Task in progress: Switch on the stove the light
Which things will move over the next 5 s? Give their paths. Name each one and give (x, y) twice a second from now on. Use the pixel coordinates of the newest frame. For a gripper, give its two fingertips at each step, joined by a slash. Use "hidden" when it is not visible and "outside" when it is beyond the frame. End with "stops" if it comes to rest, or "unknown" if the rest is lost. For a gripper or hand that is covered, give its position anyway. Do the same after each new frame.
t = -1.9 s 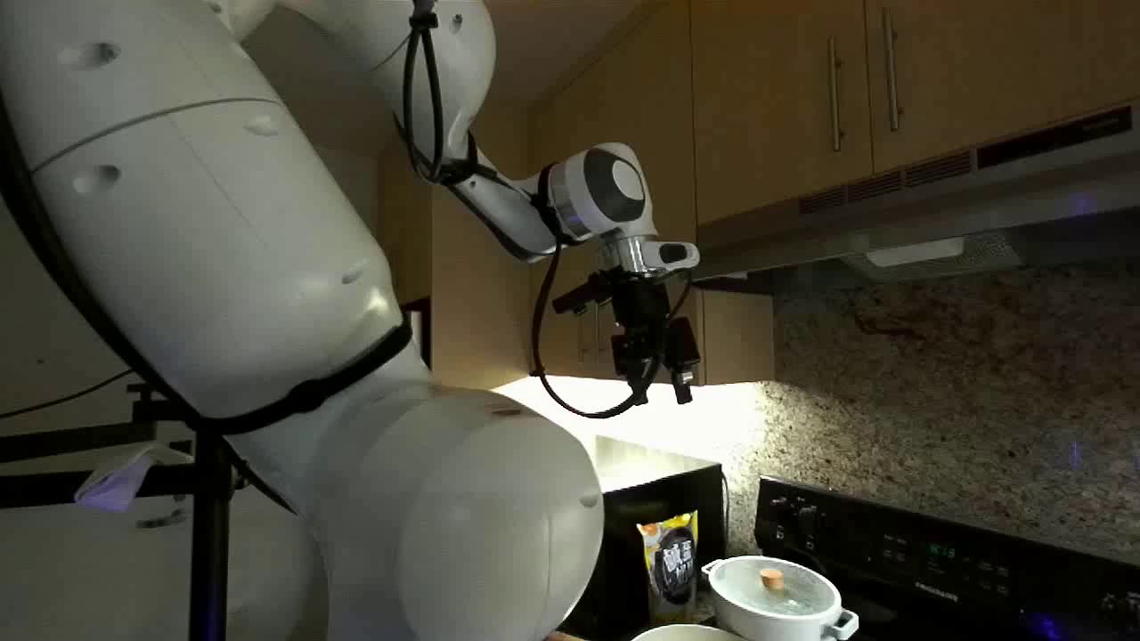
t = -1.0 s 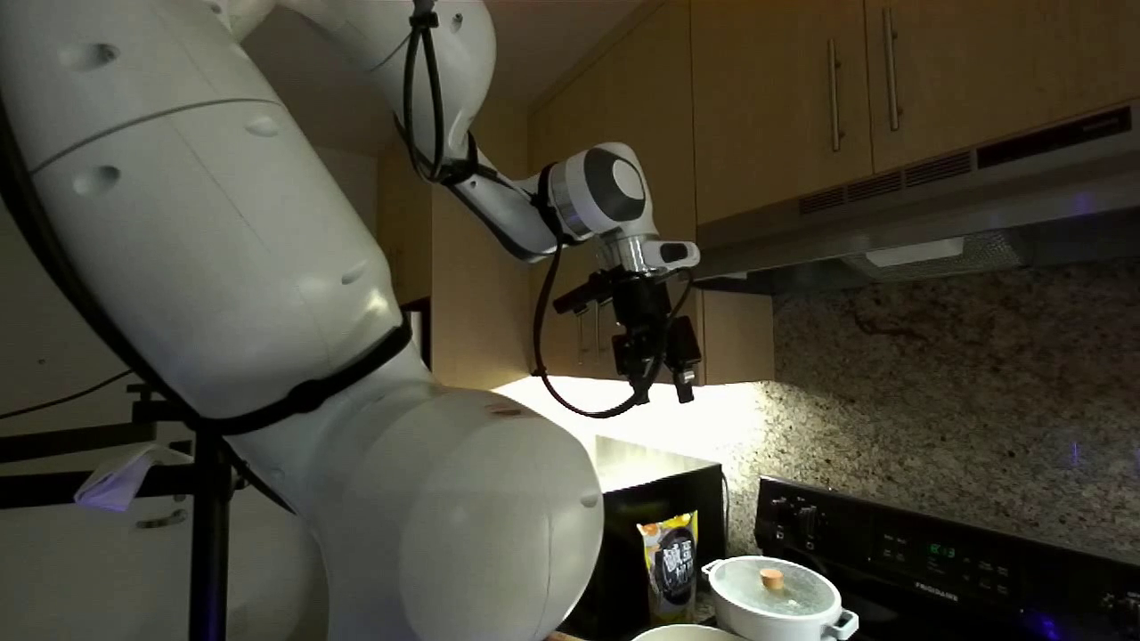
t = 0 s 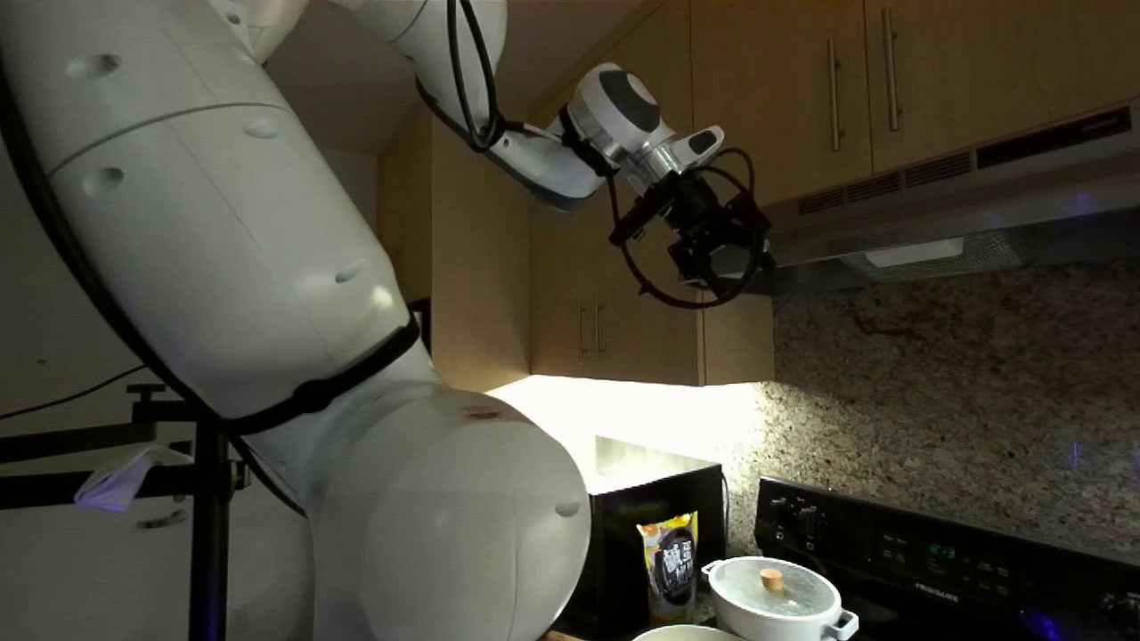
gripper: (770, 269)/(726, 292) (773, 265)/(728, 288) (822, 226)/(771, 255) (884, 197)/(823, 227) (897, 164)/(834, 195) (916, 151)/(852, 184) (930, 149)/(864, 181) (968, 150)/(895, 178) (978, 150)/(904, 174) (980, 145)/(905, 169) (990, 141)/(914, 165)

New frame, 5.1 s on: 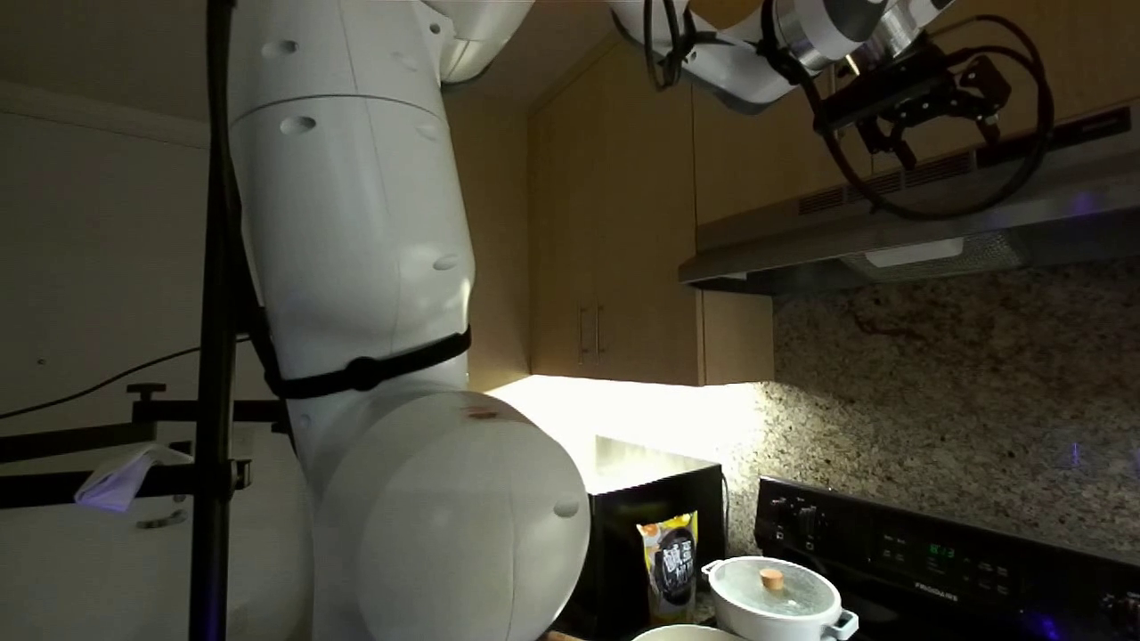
gripper: (994, 139)/(917, 163) (1009, 146)/(932, 165) (1011, 150)/(937, 162) (1037, 139)/(958, 154) (1050, 141)/(970, 157) (1050, 141)/(969, 158) (1049, 143)/(969, 159) (1048, 143)/(968, 159) (1046, 143)/(966, 159) (1018, 152)/(943, 165) (1019, 151)/(944, 166)

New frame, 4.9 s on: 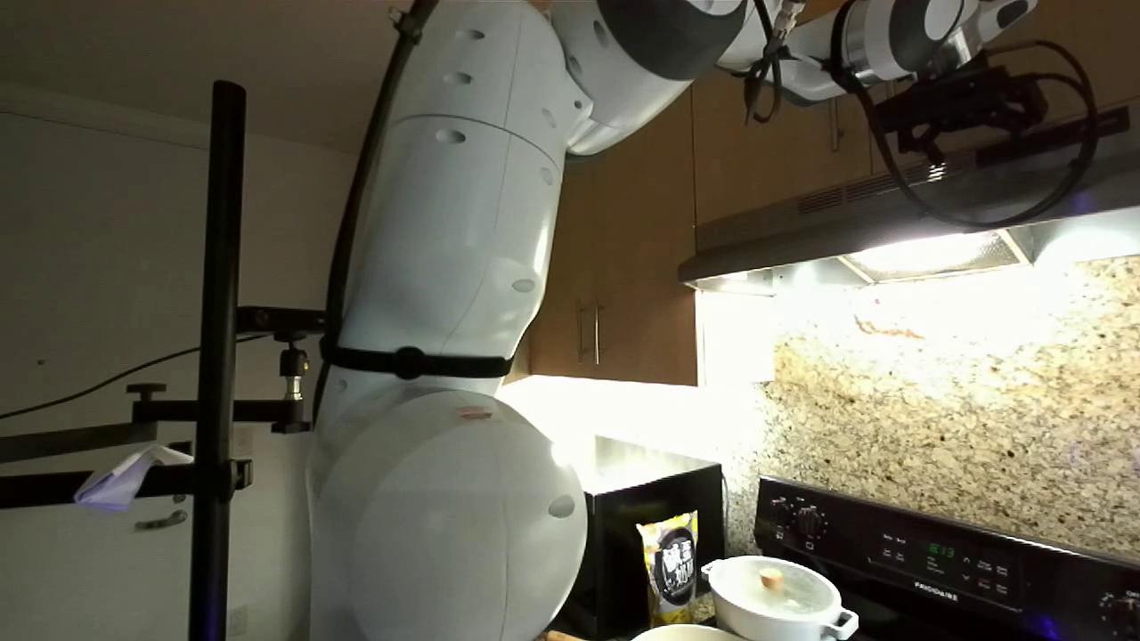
gripper: (1019, 151)/(944, 165) (1013, 136)/(939, 158) (976, 117)/(911, 143) (947, 133)/(892, 155) (935, 145)/(882, 165) (901, 189)/(849, 203) (910, 200)/(851, 217) (882, 220)/(824, 238) (835, 296)/(780, 306) (833, 356)/(777, 359) (823, 403)/(765, 398)

